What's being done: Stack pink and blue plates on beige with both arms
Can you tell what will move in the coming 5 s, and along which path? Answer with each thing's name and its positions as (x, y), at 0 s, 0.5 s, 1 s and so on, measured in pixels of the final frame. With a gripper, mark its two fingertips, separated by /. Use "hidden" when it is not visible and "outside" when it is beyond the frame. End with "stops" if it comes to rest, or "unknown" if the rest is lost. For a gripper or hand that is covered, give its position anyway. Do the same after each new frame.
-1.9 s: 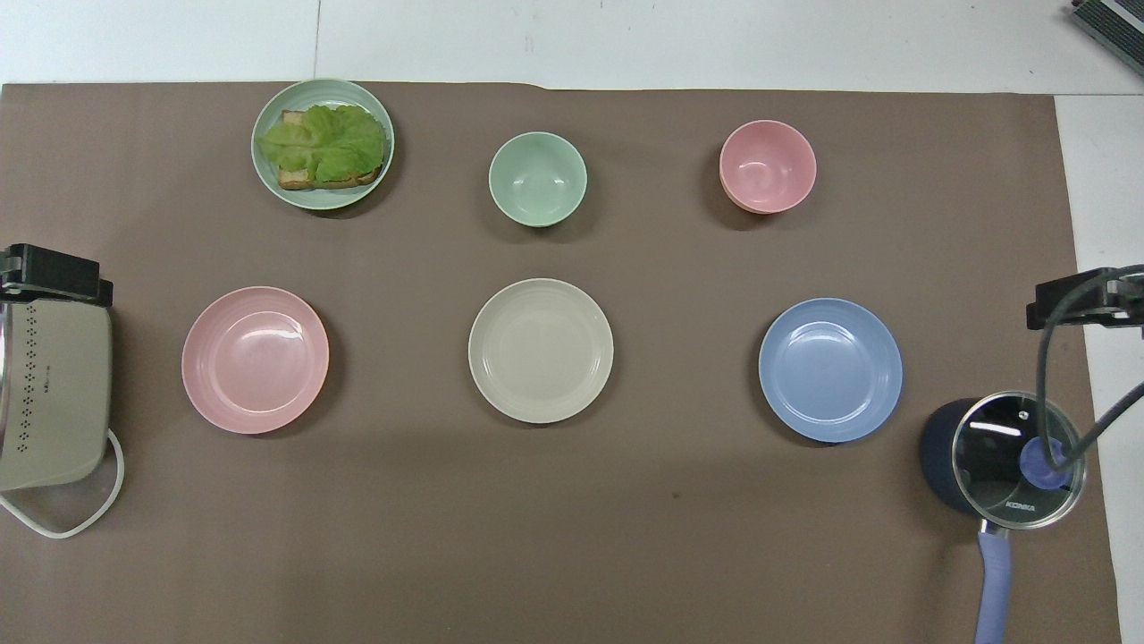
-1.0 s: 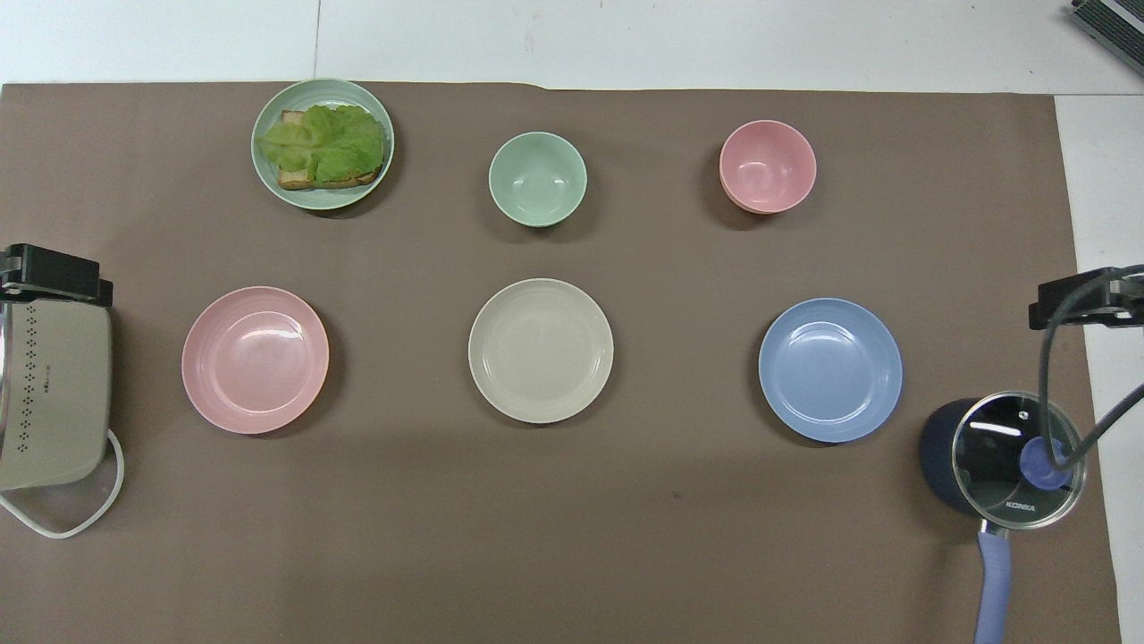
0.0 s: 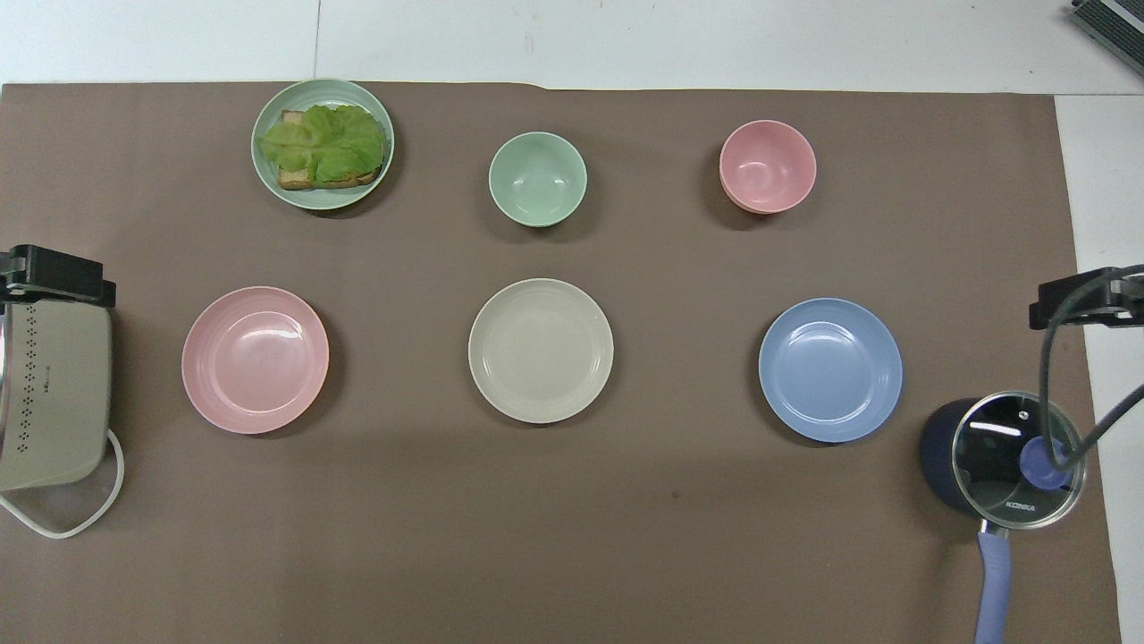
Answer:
pink plate: (256, 360) (256, 360) (256, 360) (256, 360) (256, 353) (260, 349) (324, 361) (520, 372) (532, 359) (540, 351) (540, 351)
robot's left gripper: (103, 295)/outside (169, 323)/(92, 337) (221, 360)/(157, 375) (209, 374)/(179, 383) (178, 374)/(174, 375) (213, 382)/(209, 383) (387, 389)/(383, 389) (462, 378)/(459, 379) (467, 365)/(458, 368) (458, 339)/(399, 359) (225, 294)/(138, 312)

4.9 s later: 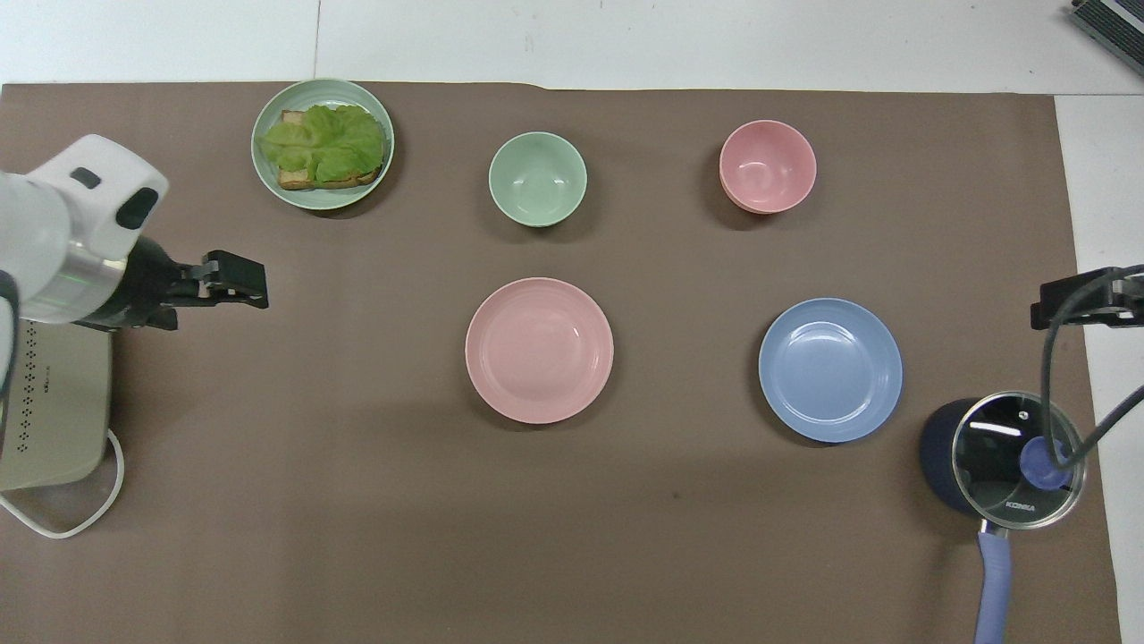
blue plate: (829, 370) (829, 370) (829, 370) (829, 370) (829, 370) (829, 370) (821, 367) (790, 356) (703, 341) (602, 327) (548, 340)
robot's left gripper: (248, 295)/(164, 316) (75, 303)/outside (65, 308)/outside stops
robot's right gripper: outside/(1042, 317) outside/(1045, 322) (1083, 334)/(992, 333) (984, 359)/(913, 361) (951, 367)/(889, 369) (909, 377)/(874, 377) (892, 370)/(890, 369) (882, 355)/(879, 355) (748, 342)/(745, 342) (661, 334)/(658, 333) (625, 355)/(622, 354)

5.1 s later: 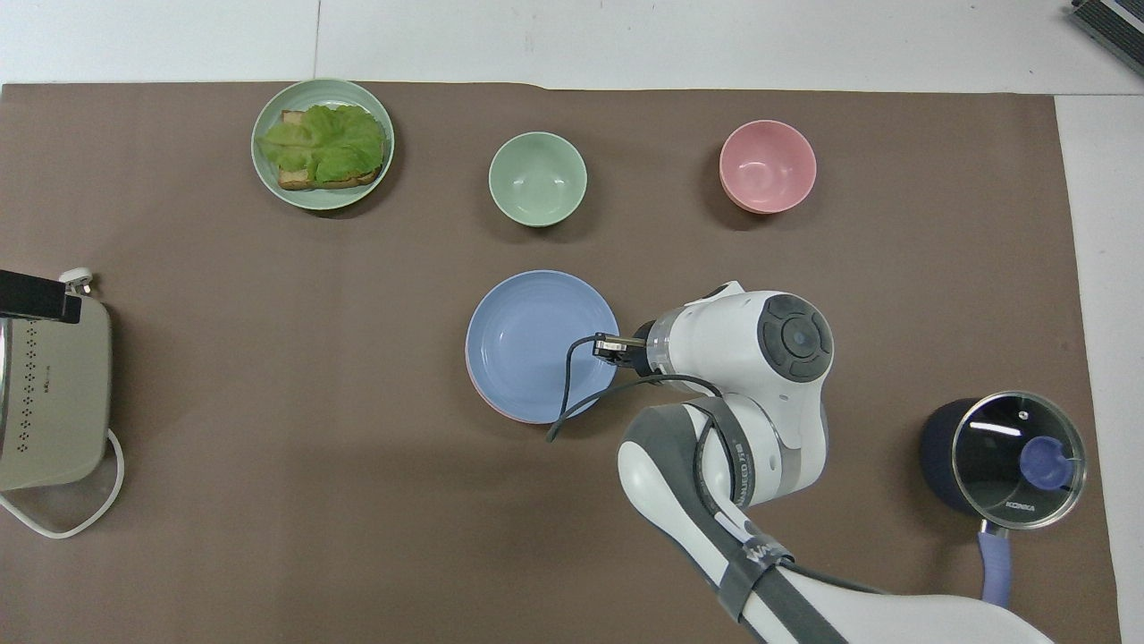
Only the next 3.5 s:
robot's right gripper: (620, 359)/(618, 358) (618, 364)/(616, 364) (619, 368)/(616, 368) (637, 367)/(600, 361) (768, 330)/(701, 319) (938, 333)/(861, 317) (1117, 333)/(1019, 312) (1139, 319)/(1031, 300)

